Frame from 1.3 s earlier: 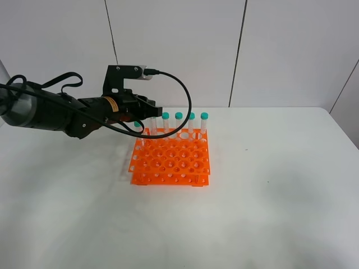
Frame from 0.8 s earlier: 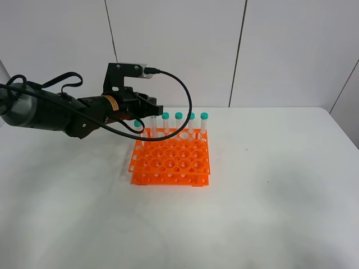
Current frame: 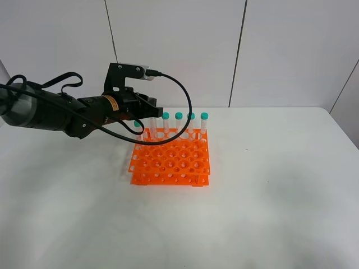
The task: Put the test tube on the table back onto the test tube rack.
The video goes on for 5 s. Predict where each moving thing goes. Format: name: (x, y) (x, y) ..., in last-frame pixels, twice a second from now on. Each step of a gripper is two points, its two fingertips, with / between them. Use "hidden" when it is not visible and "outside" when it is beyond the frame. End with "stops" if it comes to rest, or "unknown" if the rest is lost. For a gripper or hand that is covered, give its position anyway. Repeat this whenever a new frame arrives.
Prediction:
clear test tube with teal cap: (153, 127) (153, 130) (154, 134) (154, 137) (154, 139) (154, 140) stops
black robot gripper: (161, 112)/(155, 103) (162, 117)/(156, 108) (162, 122)/(157, 112) (163, 127)/(158, 116) (164, 131)/(159, 120) (164, 132)/(159, 121) (164, 132)/(158, 122) (165, 134)/(160, 125) (166, 137)/(161, 128) (162, 133)/(158, 124) (152, 121)/(148, 112)

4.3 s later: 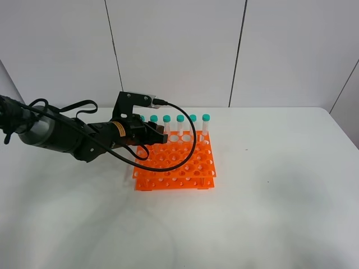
black robot gripper: (166, 138)/(162, 129) (156, 127)/(153, 117) (146, 115)/(143, 105) (113, 120)/(104, 111) (98, 138)/(98, 130) (63, 180)/(67, 170) (37, 209)/(44, 198) (17, 237)/(25, 226) outside outside outside

